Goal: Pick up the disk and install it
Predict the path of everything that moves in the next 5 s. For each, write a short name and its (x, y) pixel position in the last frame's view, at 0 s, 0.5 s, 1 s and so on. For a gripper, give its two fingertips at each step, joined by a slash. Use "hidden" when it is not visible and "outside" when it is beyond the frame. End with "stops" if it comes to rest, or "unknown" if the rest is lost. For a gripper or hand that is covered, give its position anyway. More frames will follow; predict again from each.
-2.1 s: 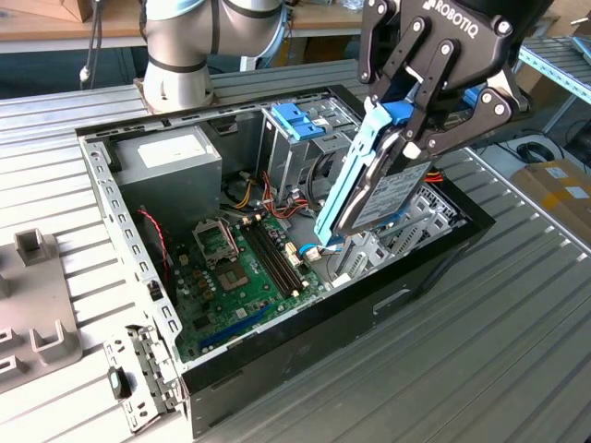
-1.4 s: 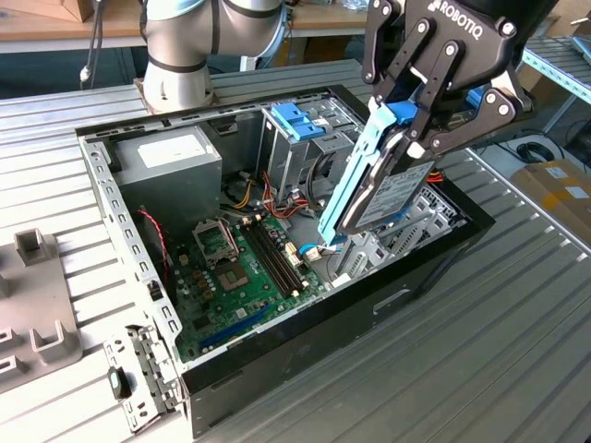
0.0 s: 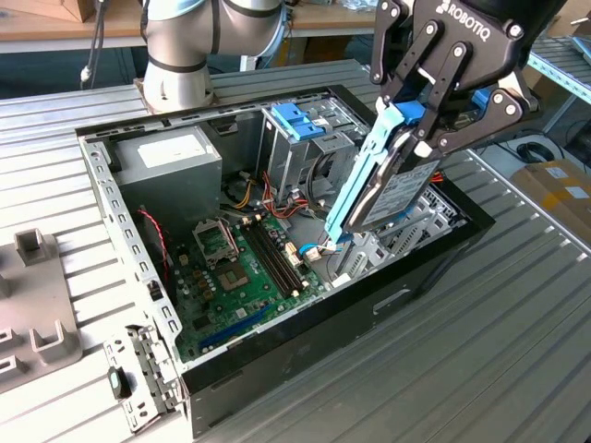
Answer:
hard disk in blue caddy: (404, 166) (406, 166) (409, 166) (411, 165) (413, 165) (414, 165) (416, 165) (418, 164) (420, 164) stops
gripper: (384, 144)/(404, 166) (386, 144)/(406, 166) (389, 144)/(408, 165) (391, 144)/(410, 165) (393, 143)/(412, 164) (395, 143)/(414, 164) (396, 143)/(416, 164) (398, 143)/(418, 163) (401, 142)/(420, 163) stops

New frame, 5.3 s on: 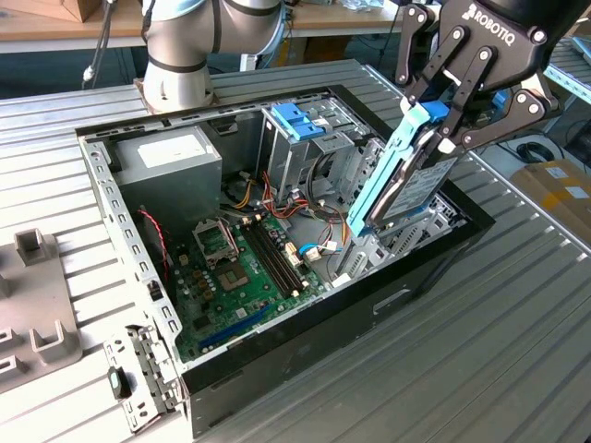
hard disk in blue caddy: (426, 164) (427, 164) (429, 164) (431, 163) (434, 163) (435, 162) (441, 162) (450, 162) (455, 163) stops
gripper: (406, 141)/(426, 162) (408, 141)/(427, 161) (410, 141)/(429, 161) (412, 141)/(431, 161) (413, 141)/(432, 160) (415, 140)/(434, 160) (425, 140)/(443, 159) (436, 140)/(454, 159) stops

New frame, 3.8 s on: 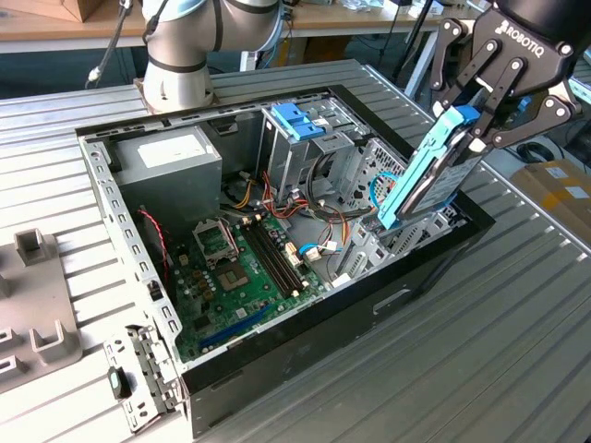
hard disk in blue caddy: (454, 162) (455, 163) (456, 163) (456, 163) (457, 163) (453, 162) (450, 162) (447, 164) (444, 166) (441, 166) (438, 165)
gripper: (437, 141)/(455, 159) (437, 141)/(455, 159) (438, 142)/(456, 160) (438, 143)/(456, 161) (438, 143)/(456, 161) (434, 140)/(452, 158) (431, 141)/(449, 158) (429, 144)/(446, 162) (426, 147)/(444, 164) (423, 146)/(440, 163) (421, 145)/(438, 162)

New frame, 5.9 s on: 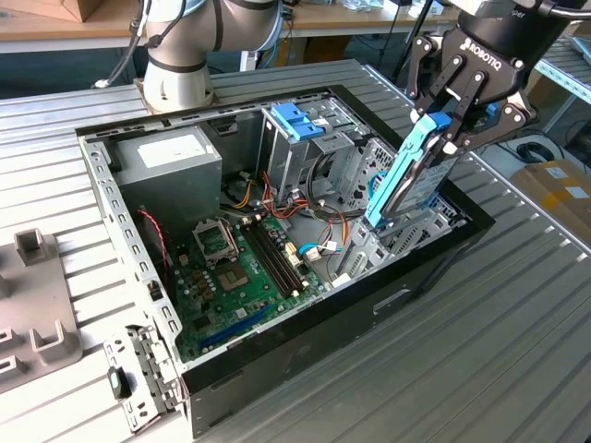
hard disk in blue caddy: (432, 165) (430, 167) (428, 169) (427, 171) (424, 174) (423, 176) (422, 178) (421, 179) stops
gripper: (415, 145)/(432, 161) (413, 147)/(430, 163) (411, 150)/(428, 166) (410, 152)/(426, 168) (408, 155)/(424, 172) (407, 158)/(422, 174) (405, 160)/(421, 176) (404, 162)/(420, 178) stops

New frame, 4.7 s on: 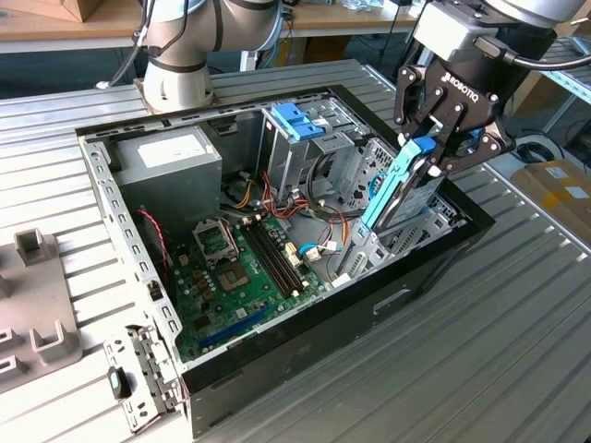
hard disk in blue caddy: (418, 182) (417, 183) (417, 185) (416, 186) (415, 188) (413, 190) (412, 192) (411, 194) (410, 195) stops
gripper: (403, 165)/(418, 181) (402, 166)/(417, 182) (401, 167)/(417, 183) (400, 169)/(416, 185) (400, 171)/(415, 186) (399, 172)/(414, 188) (397, 175)/(412, 190) (396, 177)/(411, 192) (395, 179)/(410, 194) (394, 181)/(408, 197) (393, 183)/(407, 199)

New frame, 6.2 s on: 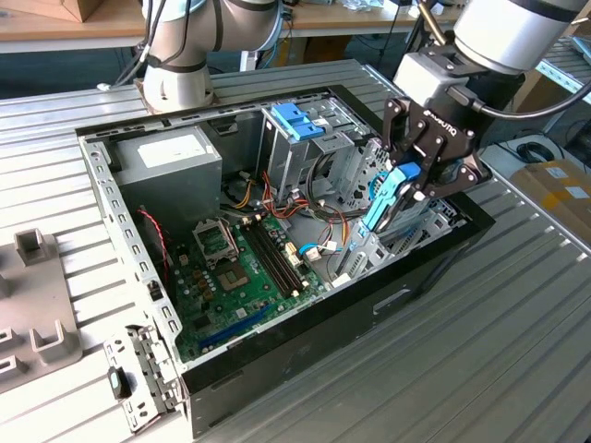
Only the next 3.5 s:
hard disk in blue caddy: (405, 203) (404, 205) (403, 207) (402, 208) (401, 210) (400, 212) (395, 220) (381, 241)
gripper: (390, 187)/(405, 203) (389, 189)/(404, 204) (388, 191)/(402, 206) (387, 193)/(401, 209) (386, 195)/(400, 210) stops

